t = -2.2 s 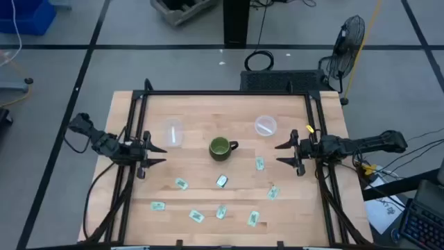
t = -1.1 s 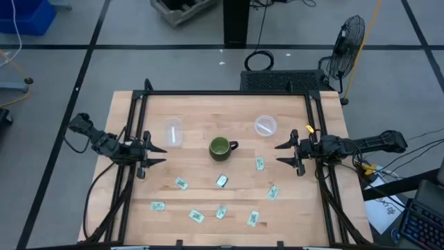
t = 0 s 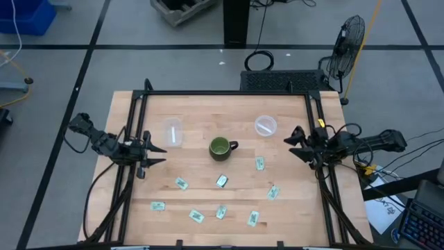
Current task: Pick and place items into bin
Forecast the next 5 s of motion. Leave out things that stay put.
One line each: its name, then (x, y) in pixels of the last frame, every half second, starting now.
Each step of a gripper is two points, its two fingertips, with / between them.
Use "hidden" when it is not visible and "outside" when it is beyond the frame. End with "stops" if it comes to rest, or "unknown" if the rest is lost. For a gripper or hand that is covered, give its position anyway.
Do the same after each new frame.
mint green packet: (273, 192) (273, 192) (273, 192) (273, 192) (272, 193) (272, 193) hidden (263, 165) hidden (262, 128) (262, 128)
robot's left gripper: (167, 152)/(166, 159) (162, 142)/(161, 149) (168, 147)/(167, 153) (170, 149)/(169, 155) stops
robot's right gripper: (287, 151)/(282, 143) (277, 167)/(273, 158) (273, 202)/(270, 191) (273, 202)/(271, 192) (274, 200)/(272, 191) (272, 196)/(272, 193) (267, 187)/(267, 187) (259, 156)/(259, 156) (263, 127)/(263, 127) (260, 126)/(262, 123) (250, 131)/(253, 125)

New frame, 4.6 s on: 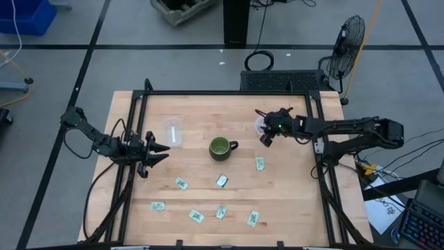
mint green packet: (181, 183) (181, 183) (181, 183) (181, 183) (181, 183) (182, 184) (182, 185) hidden hidden hidden (176, 137)
robot's left gripper: (170, 149)/(169, 155) (172, 151)/(171, 157) (172, 145)/(172, 151) (183, 159)/(183, 166) (184, 172)/(186, 181) (183, 180)/(185, 188) (183, 180)/(185, 186) (189, 172)/(189, 173) (175, 142)/(176, 143) (171, 133)/(175, 135) (196, 158)/(198, 162)
robot's right gripper: (260, 126)/(263, 122) (246, 133)/(249, 127) (242, 154)/(242, 146) (243, 157)/(243, 149) (244, 162)/(244, 153) (244, 161)/(244, 153) (244, 161)/(244, 153) (244, 161)/(244, 153) (244, 162)/(244, 154) (244, 162)/(244, 154) (251, 190)/(248, 182)

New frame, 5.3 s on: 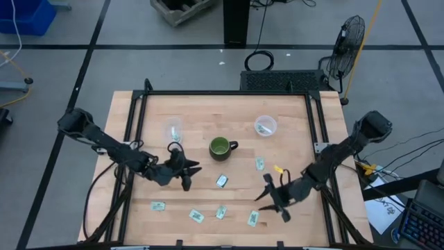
mint green packet: (253, 218) (253, 218) (253, 216) (252, 211) (251, 210) (250, 210) (251, 202) (254, 169) (263, 131) hidden (264, 126)
robot's right gripper: (259, 210)/(255, 203) (255, 224)/(250, 211) (256, 220)/(252, 211) (252, 214)/(250, 207) (255, 216)/(253, 209) (253, 215)/(251, 206) (249, 206)/(248, 203) (253, 169)/(254, 166) (261, 132)/(263, 129) (262, 124)/(263, 123) (263, 127)/(265, 125)

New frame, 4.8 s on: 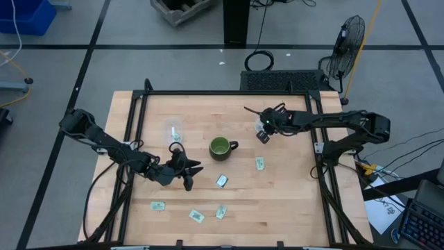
mint green packet: (259, 163) (259, 163) (259, 163) (259, 163) (256, 163) (254, 161) (255, 161) (255, 161) (253, 162) (256, 159) (264, 141)
robot's right gripper: (264, 125)/(265, 124) (260, 127)/(265, 122) (256, 159)/(258, 150) (260, 164)/(261, 156) (258, 164)/(259, 157) (256, 163)/(256, 163) (254, 161)/(254, 161) (253, 168)/(253, 158) (253, 167)/(255, 158) (251, 166)/(251, 164) (258, 139)/(259, 138)

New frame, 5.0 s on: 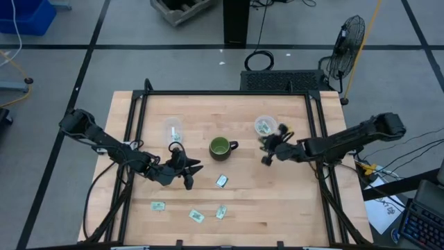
mint green packet: (264, 141) (264, 128) hidden (264, 128) stops
pale packet with dark edges: (221, 181) (221, 181) (221, 181) (221, 181) (222, 180) (223, 179) (221, 175) (196, 164) hidden hidden (173, 137)
robot's left gripper: (201, 162)/(203, 166) (201, 161)/(203, 165) (204, 168)/(205, 173) (215, 174)/(216, 179) (221, 176)/(222, 185) (220, 175)/(222, 184) (221, 182)/(221, 184) (199, 166)/(200, 168) (172, 136)/(174, 137) (163, 128)/(169, 130) (185, 144)/(192, 149)
robot's right gripper: (258, 139)/(259, 138) (266, 126)/(268, 122) (251, 138)/(254, 131) (245, 149)/(246, 140) (245, 151)/(246, 142) (245, 152)/(246, 143) (245, 151)/(246, 143) (245, 152)/(246, 144) (245, 152)/(246, 144) (245, 152)/(246, 144) (246, 178)/(244, 170)

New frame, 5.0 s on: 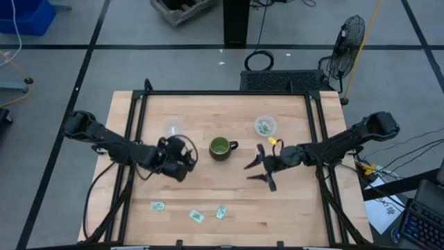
mint green packet: (221, 212) (221, 212) (221, 212) (221, 212) (222, 214) (222, 215) (222, 215) (222, 216) (222, 215) (224, 208) (239, 171)
robot's left gripper: (185, 144)/(192, 149) (193, 156)/(199, 163) stops
robot's right gripper: (246, 178)/(244, 170) (235, 211)/(231, 203) (227, 214)/(223, 207) (226, 211)/(222, 204) (226, 210)/(224, 205) (224, 208)/(224, 208) (223, 215)/(220, 208) (224, 226)/(218, 214) (223, 217)/(220, 210) (222, 213)/(220, 210) (231, 175)/(231, 172)

